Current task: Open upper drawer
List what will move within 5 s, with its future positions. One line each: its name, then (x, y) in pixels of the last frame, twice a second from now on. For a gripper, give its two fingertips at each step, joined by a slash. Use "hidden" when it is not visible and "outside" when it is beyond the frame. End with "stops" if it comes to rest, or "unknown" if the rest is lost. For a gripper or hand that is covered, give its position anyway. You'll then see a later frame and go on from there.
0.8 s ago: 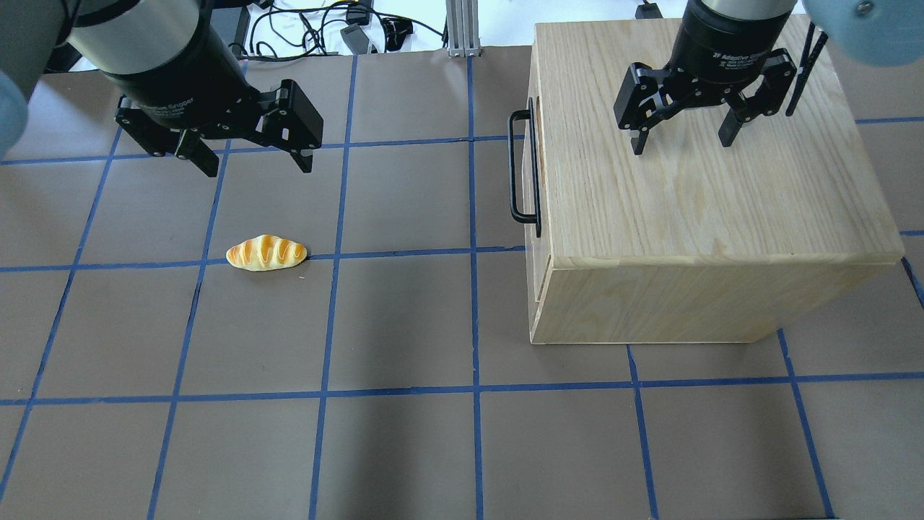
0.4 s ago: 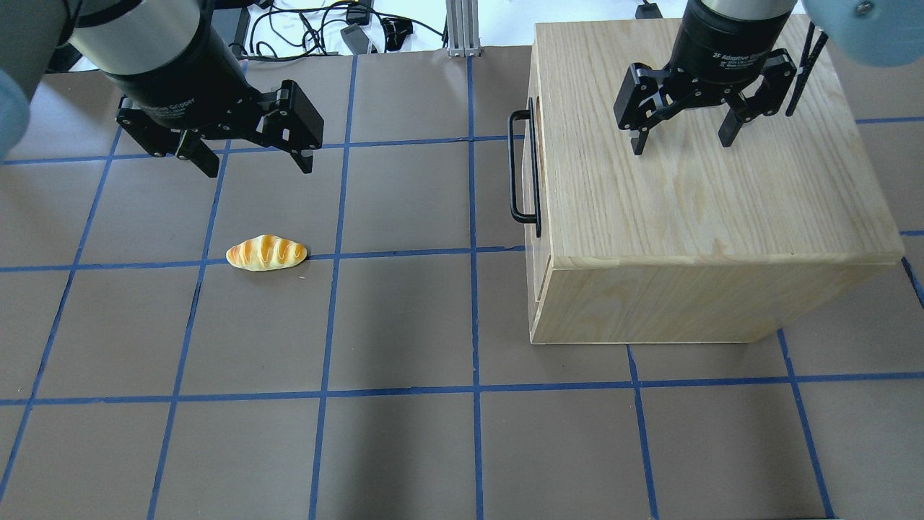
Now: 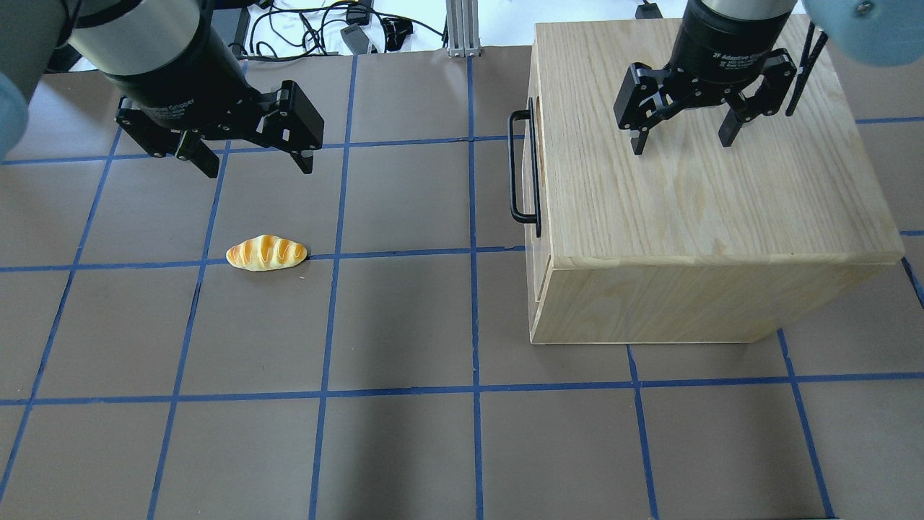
wooden upper drawer with black handle: (624, 172) (624, 172) (624, 172) (624, 172) (624, 172) (624, 172) (624, 172) (599, 172) (573, 172) (523, 173) (471, 173)
left gripper: (214, 176)/(309, 172) (220, 176)/(314, 172) (230, 174)/(322, 168) (269, 162)/(354, 151) (382, 167)/(456, 153) (449, 177)/(518, 164) (455, 183)/(520, 174) (431, 182)/(494, 172) (405, 180)/(467, 168) (358, 171)/(419, 159) (307, 167)/(369, 155)

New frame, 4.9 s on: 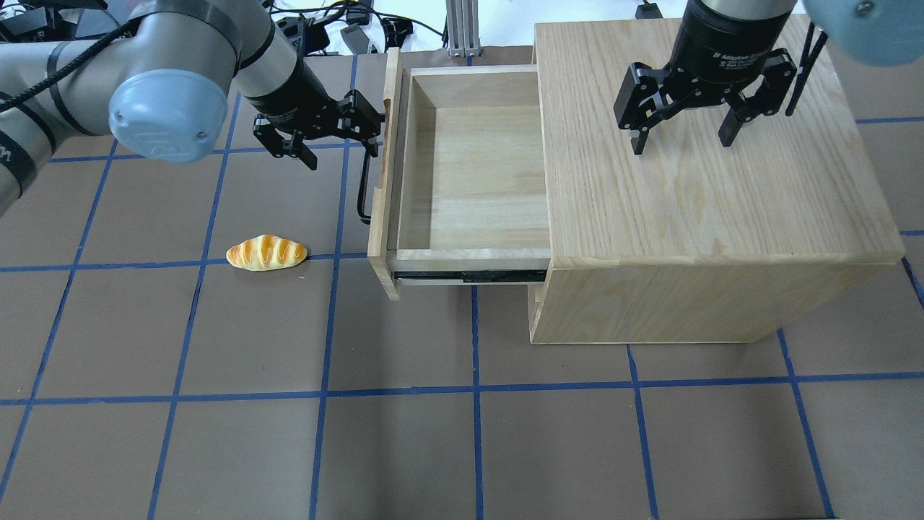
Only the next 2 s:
wooden upper drawer with black handle: (474, 173) (454, 173) stops
left gripper: (313, 169)/(374, 156) (259, 153)/(332, 144) (239, 156)/(318, 149) (222, 162)/(307, 156) (212, 165)/(300, 160)

